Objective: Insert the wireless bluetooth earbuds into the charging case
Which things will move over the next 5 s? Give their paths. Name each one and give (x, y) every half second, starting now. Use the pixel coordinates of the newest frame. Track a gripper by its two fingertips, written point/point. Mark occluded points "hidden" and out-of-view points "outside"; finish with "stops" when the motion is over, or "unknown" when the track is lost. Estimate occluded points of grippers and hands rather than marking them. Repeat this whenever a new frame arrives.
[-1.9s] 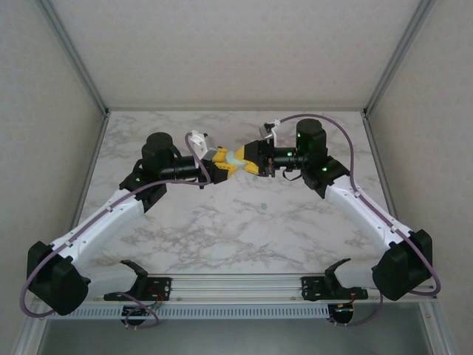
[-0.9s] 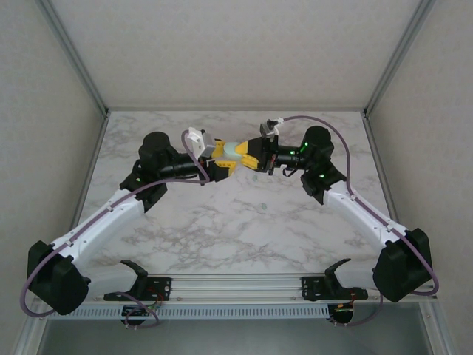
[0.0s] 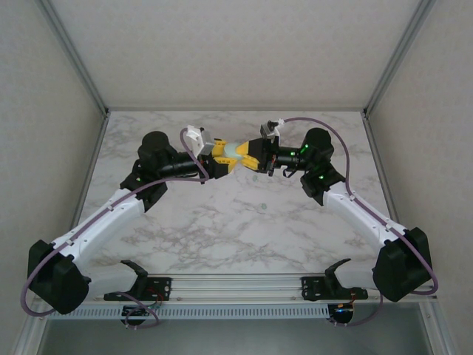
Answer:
mint green charging case: (234, 151) (236, 159) (236, 167) (237, 168) (237, 169) (239, 168) (238, 168) (233, 166) (228, 165) stops
robot's left gripper: (233, 148)/(236, 159) (234, 156)/(237, 165) (235, 165)/(238, 174) (235, 167)/(238, 175) (236, 167)/(239, 175) (236, 169)/(239, 177) (236, 169)/(239, 178) (229, 168)/(233, 176) (222, 165)/(227, 173) stops
robot's right gripper: (237, 154)/(236, 158) (242, 153)/(247, 159) (248, 172)/(257, 170) (243, 178)/(253, 174) (244, 177)/(255, 173) (248, 167)/(260, 163) (251, 162)/(265, 160) (276, 173)/(288, 176) (259, 184)/(268, 186) (250, 176)/(258, 177) (250, 176)/(257, 177)

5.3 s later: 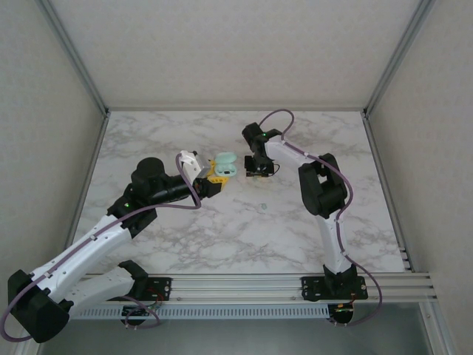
mint green earbud: (255, 177) hidden hidden hidden hidden (239, 165) (234, 168) (230, 168) (229, 166) stops
robot's left gripper: (221, 167)/(226, 175) (221, 167)/(226, 175) (221, 167)/(226, 175) (215, 162)/(221, 170) (209, 163)/(215, 170) (214, 163)/(220, 170) (223, 165)/(228, 173) (225, 164)/(231, 172) stops
robot's right gripper: (250, 176)/(257, 176) (251, 178)/(256, 178) (252, 178)/(255, 178) (244, 165)/(247, 166) (240, 162)/(241, 164) (240, 160)/(241, 162) (231, 163)/(232, 165) (227, 162)/(229, 163) stops

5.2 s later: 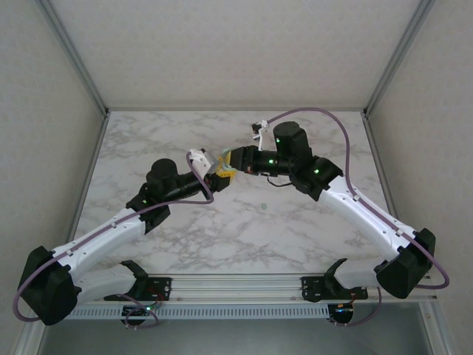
mint green charging case: (230, 160) (230, 160) (230, 160) (230, 159) (230, 157) (227, 156) (221, 156) (219, 157) stops
mint green earbud: (228, 163) hidden hidden hidden (226, 161) (223, 160) (218, 160) (215, 162) stops
robot's left gripper: (228, 162)/(233, 169) (227, 161)/(233, 169) (228, 161)/(233, 169) (228, 161)/(233, 169) (228, 159)/(233, 166) (226, 158)/(231, 165) (216, 156)/(222, 164) (215, 159)/(221, 166) stops
robot's right gripper: (225, 160)/(228, 161) (222, 160)/(225, 161) (223, 160)/(228, 161) (225, 161)/(230, 162) (229, 161)/(235, 162) (246, 159)/(252, 160) (273, 197)/(283, 200) (260, 205)/(270, 208) (257, 205)/(265, 207) (244, 203)/(252, 204) (247, 201)/(257, 202)

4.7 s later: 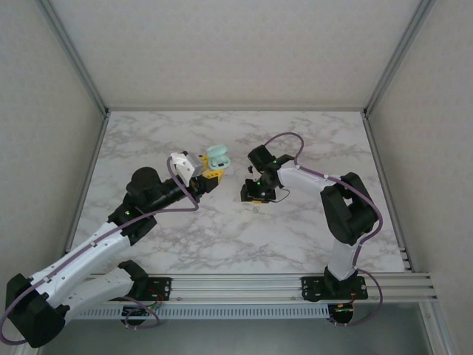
mint green charging case: (218, 158) (217, 158) (217, 158) (217, 158) (217, 158) (217, 158) (217, 158) (219, 160) (221, 161) (228, 166) (229, 165)
mint green earbud: (214, 162) (214, 163) (213, 163) (213, 163) (213, 163) (213, 163) (213, 163) (215, 164) (217, 166) (224, 170) (224, 170)
mint green earbud: (256, 210) (256, 210) (255, 213) (254, 215) (254, 216) (254, 216) (255, 217) (252, 198) (249, 175) (240, 168) (239, 168)
robot's left gripper: (214, 160)/(220, 167) (213, 160)/(219, 167) (212, 160)/(218, 167) (212, 160)/(218, 167) (212, 160)/(218, 167) (212, 160)/(218, 167) (212, 160)/(218, 167) (212, 161)/(218, 169) (216, 163)/(222, 171) (224, 167)/(229, 176) (224, 166)/(229, 174)
robot's right gripper: (243, 201)/(252, 202) (245, 203)/(255, 203) (248, 210)/(256, 210) (247, 218)/(256, 218) (249, 213)/(256, 212) (248, 216)/(255, 215) (251, 217)/(256, 215) (248, 199)/(251, 198) (247, 171)/(249, 172) (239, 163)/(241, 164) (235, 164)/(237, 164)

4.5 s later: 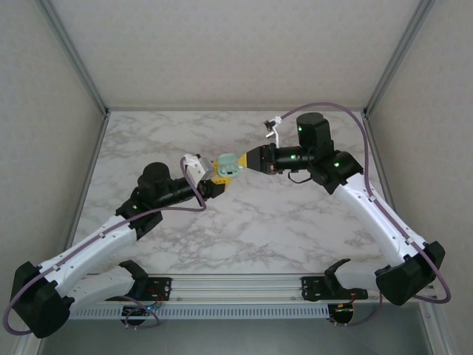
robot's right gripper: (239, 163)/(241, 164) (235, 164)/(237, 164) (236, 165)/(237, 165) (236, 165)/(238, 165) (233, 162)/(235, 163) (233, 164)/(236, 165) (233, 163)/(238, 165) (234, 163)/(237, 164) (234, 162)/(239, 164) (247, 148)/(257, 151) (232, 148)/(244, 154)

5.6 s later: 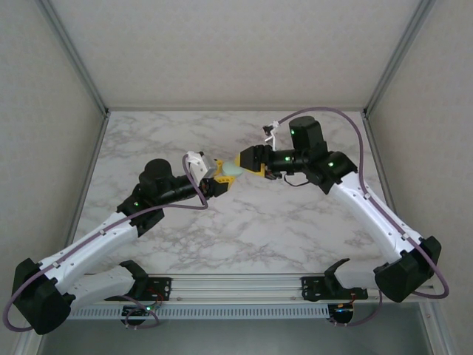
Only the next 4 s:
mint green charging case: (232, 169) (231, 165) (231, 164) (244, 165) (251, 186) (248, 194) stops
robot's left gripper: (228, 166)/(232, 175) (228, 162)/(233, 170) (229, 161)/(234, 170) (227, 161)/(235, 174) (212, 157)/(226, 172) (202, 153)/(222, 172) (198, 152)/(222, 172) (188, 151)/(215, 166) (125, 169)/(153, 163)
robot's right gripper: (235, 163)/(244, 169) (232, 164)/(234, 170) (232, 165)/(233, 169) (240, 164)/(242, 167) (252, 189)/(256, 192) (243, 187)/(247, 191) (248, 191)/(255, 197) (289, 167)/(307, 174) (317, 177)/(343, 181)

